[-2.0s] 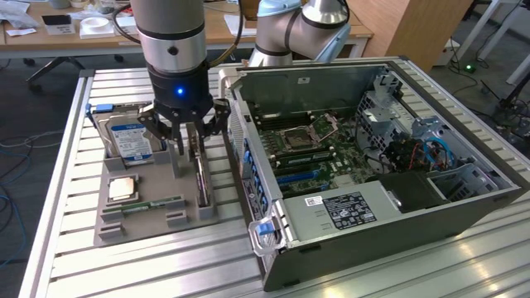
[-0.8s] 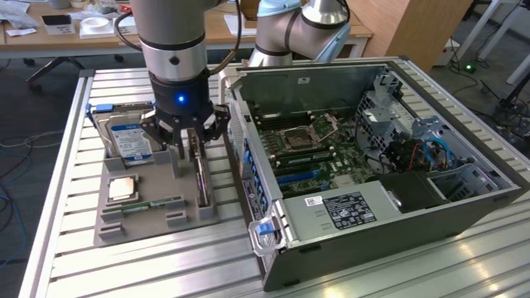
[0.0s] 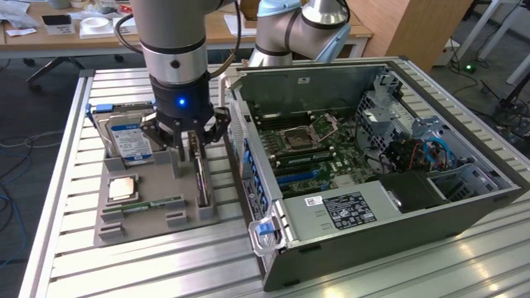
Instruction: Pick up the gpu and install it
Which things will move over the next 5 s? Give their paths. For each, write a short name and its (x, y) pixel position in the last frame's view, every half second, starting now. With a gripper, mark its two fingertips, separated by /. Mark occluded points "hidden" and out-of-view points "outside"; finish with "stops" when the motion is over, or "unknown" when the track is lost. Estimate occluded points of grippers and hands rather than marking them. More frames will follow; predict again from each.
gripper: (202, 156)/(184, 158) (203, 158)/(185, 160) (204, 160)/(186, 162) (205, 161)/(187, 163) (207, 161)/(188, 163) (207, 164)/(189, 166) (207, 167)/(189, 169) (208, 167)/(190, 169) (208, 169)/(191, 171) stops

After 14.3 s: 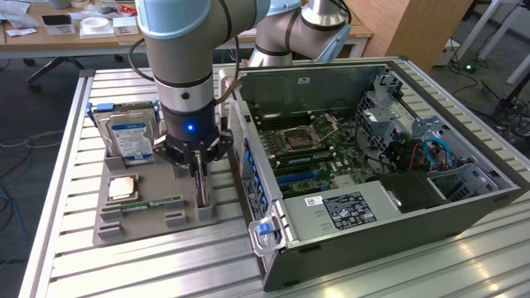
graphics card: (199, 169) (198, 165) (198, 160) (197, 154) (197, 147) (196, 141) (195, 134) (195, 126) (194, 118) (193, 110) (193, 102)
gripper: (204, 173)/(195, 174) (203, 169)/(194, 170) (203, 164)/(193, 165) (202, 157)/(193, 158) (202, 149)/(192, 150) (201, 140)/(191, 141) (201, 131)/(190, 132) (200, 122)/(189, 123) (200, 116)/(188, 117) (199, 108)/(188, 109) (199, 100)/(187, 101)

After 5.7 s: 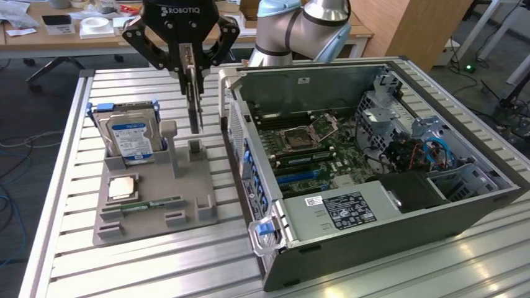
graphics card: (192, 89) (192, 89) (193, 88) (196, 88) (203, 87) (212, 87) (221, 86) (230, 85) (241, 85) (253, 85) (264, 84)
gripper: (199, 91)/(187, 92) (199, 90)/(187, 91) (199, 90)/(187, 91) (201, 90)/(189, 91) (207, 89)/(195, 90) (215, 89)/(203, 90) (223, 88)/(211, 89) (232, 87)/(220, 88) (246, 86)/(234, 87) (256, 85)/(245, 86) (266, 84)/(255, 84)

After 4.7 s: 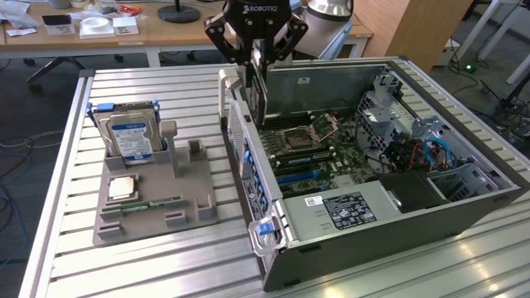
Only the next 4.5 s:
graphics card: (258, 84) (268, 84) (279, 83) (291, 82) (301, 81) (311, 80) (321, 79) (329, 78) (337, 77) (342, 77)
gripper: (260, 84)/(249, 85) (270, 83)/(259, 84) (280, 82)/(269, 83) (291, 81)/(281, 82) (303, 80)/(293, 81) (313, 79)/(303, 80) (322, 78)/(312, 79) (330, 78)/(321, 78) (338, 77)/(329, 78) (345, 76)/(336, 77)

